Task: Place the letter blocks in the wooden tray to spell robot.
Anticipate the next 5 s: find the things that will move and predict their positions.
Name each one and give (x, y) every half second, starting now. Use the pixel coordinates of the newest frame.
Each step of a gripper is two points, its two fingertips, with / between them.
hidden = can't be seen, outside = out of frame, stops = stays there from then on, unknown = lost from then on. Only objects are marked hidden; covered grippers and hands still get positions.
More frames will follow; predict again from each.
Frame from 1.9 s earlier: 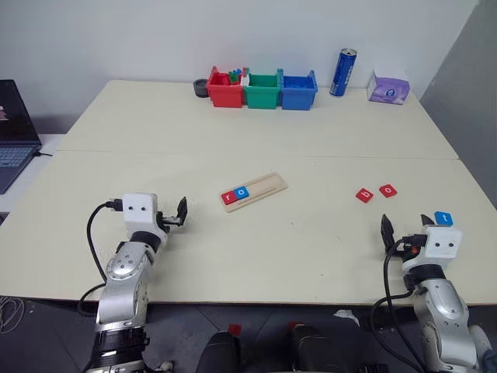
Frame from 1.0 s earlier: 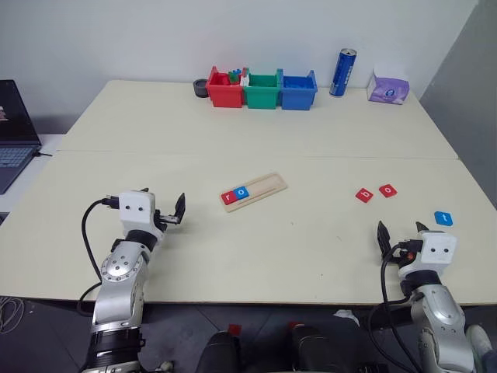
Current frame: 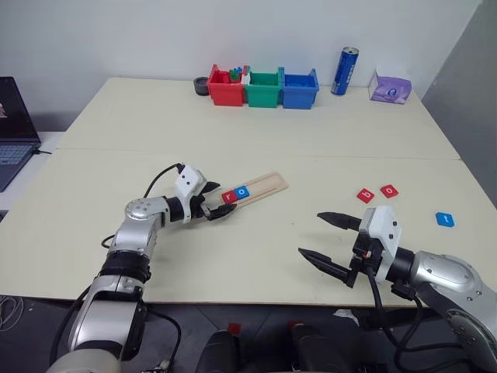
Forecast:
wooden tray: (253, 192) (253, 191) (255, 192) (266, 216) (279, 234) (286, 237) (294, 239) (298, 241) (295, 240) stops
red letter r block: (229, 197) (229, 197) (231, 197) (239, 217) (250, 230) (257, 232) (264, 234) (267, 235) (265, 236) stops
blue letter o block: (241, 193) (241, 193) (244, 193) (253, 214) (265, 230) (272, 233) (280, 235) (283, 237) (281, 236) stops
left gripper: (221, 184)/(237, 204) (227, 188)/(241, 210) (230, 189)/(241, 209) (240, 207)/(245, 232) (254, 219)/(254, 247) (261, 221)/(260, 249) (269, 223)/(267, 251) (273, 225)/(271, 255) (264, 213)/(263, 244) (257, 199)/(258, 229) (256, 193)/(258, 225)
right gripper: (298, 248)/(317, 214) (294, 254)/(312, 218) (291, 255)/(309, 219) (305, 255)/(324, 220) (316, 262)/(335, 227) (323, 269)/(342, 233) (328, 274)/(347, 239) (328, 275)/(348, 240) (332, 268)/(352, 233) (334, 258)/(354, 224) (337, 249)/(357, 217)

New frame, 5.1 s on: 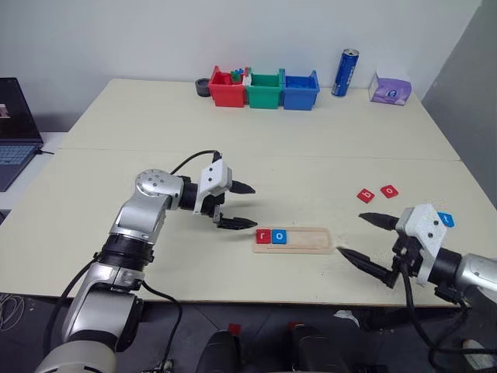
red letter b block: (365, 195) (365, 195) (364, 195) (361, 213) (363, 242) (364, 244) (364, 244) (361, 245) (348, 243) (304, 233) (300, 235)
left gripper: (256, 192)/(258, 224) (247, 200)/(251, 231) (230, 212)/(232, 245) (231, 220)/(230, 254) (238, 226)/(235, 263) (241, 226)/(237, 263) (241, 226)/(238, 263) (241, 228)/(237, 264) (238, 230)/(235, 266) (230, 228)/(228, 263) (231, 225)/(230, 261)
right gripper: (337, 247)/(358, 215) (343, 208)/(366, 189) (346, 200)/(367, 189) (351, 216)/(367, 210) (356, 244)/(372, 242) (356, 223)/(387, 221) (358, 255)/(376, 231) (356, 259)/(365, 235) (346, 251)/(349, 236) (304, 242)/(305, 226) (299, 246)/(301, 225)

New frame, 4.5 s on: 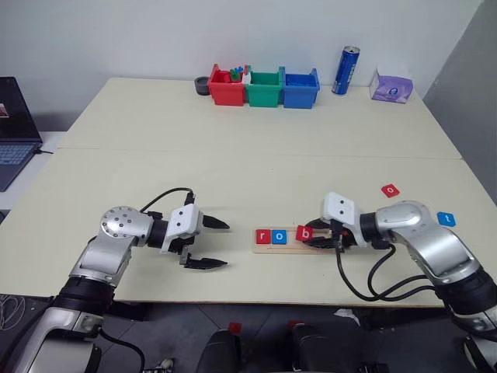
red letter b block: (304, 233) (300, 235) (296, 238) (294, 238) (294, 238) (294, 238) stops
left gripper: (230, 228)/(228, 263) (231, 225)/(230, 261) (232, 223)/(231, 259) (234, 222)/(233, 258) (237, 223)/(236, 258) (241, 223)/(240, 259) stops
right gripper: (304, 242)/(305, 226) (299, 246)/(301, 225) (294, 250)/(296, 224) (292, 253)/(294, 226) (292, 252)/(295, 237) (291, 250)/(295, 247) (291, 244)/(294, 241) (292, 242)/(295, 239) (303, 237)/(305, 234) (308, 239)/(310, 236) (301, 235)/(302, 232)

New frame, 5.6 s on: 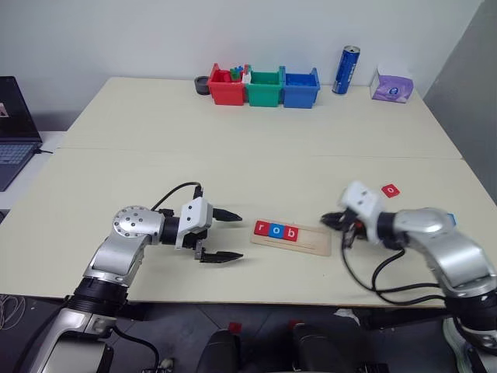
red letter o block: (389, 190) hidden hidden (381, 201) (350, 243) (343, 249) (342, 247) (347, 240) (352, 235) stops
right gripper: (320, 221)/(322, 217) (350, 202)/(358, 193) (366, 199)/(376, 190) (374, 206)/(385, 197) (344, 251)/(350, 236) (337, 258)/(342, 242) (336, 255)/(342, 239) (339, 245)/(350, 233) (340, 234)/(361, 225) (340, 239)/(361, 222) (345, 250)/(358, 224)

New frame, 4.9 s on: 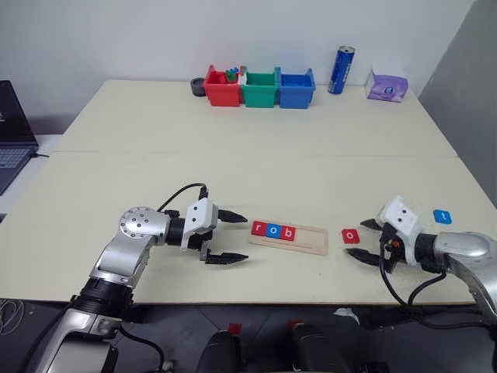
red letter o block: (351, 236) (351, 236) (341, 235) (326, 235) (312, 235) (306, 236) stops
left gripper: (248, 221)/(249, 256) (250, 221)/(251, 257) (242, 222)/(243, 258) (238, 221)/(240, 256) (235, 220)/(237, 255) (234, 219)/(236, 254) (235, 219)/(237, 255) stops
right gripper: (346, 249)/(360, 224) (344, 252)/(350, 224) (342, 245)/(346, 229) (327, 244)/(331, 229) (313, 244)/(316, 228) (307, 245)/(310, 231) (309, 246)/(312, 238) (311, 248)/(314, 245) (307, 243)/(309, 240) (313, 242)/(315, 239) (318, 237)/(319, 234)

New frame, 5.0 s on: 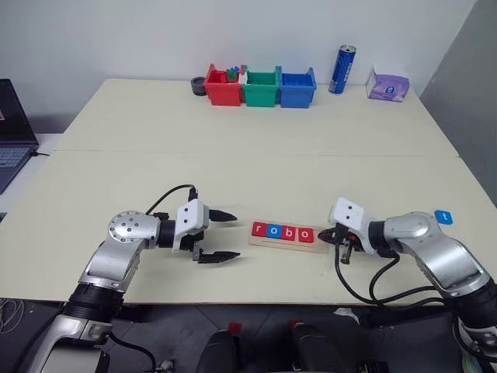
blue letter t block: (443, 218) (443, 218) hidden (443, 217) (435, 220) (426, 225) (349, 229) (346, 230) (344, 230) (342, 229) (331, 227)
right gripper: (318, 237)/(319, 234) (306, 236)/(308, 233) (332, 216)/(336, 208) (419, 210)/(454, 208) (423, 218)/(447, 219) (417, 223)/(435, 225) (339, 228)/(357, 228) (332, 213)/(363, 211) (331, 230)/(353, 209) (335, 234)/(346, 217) (329, 236)/(333, 220)

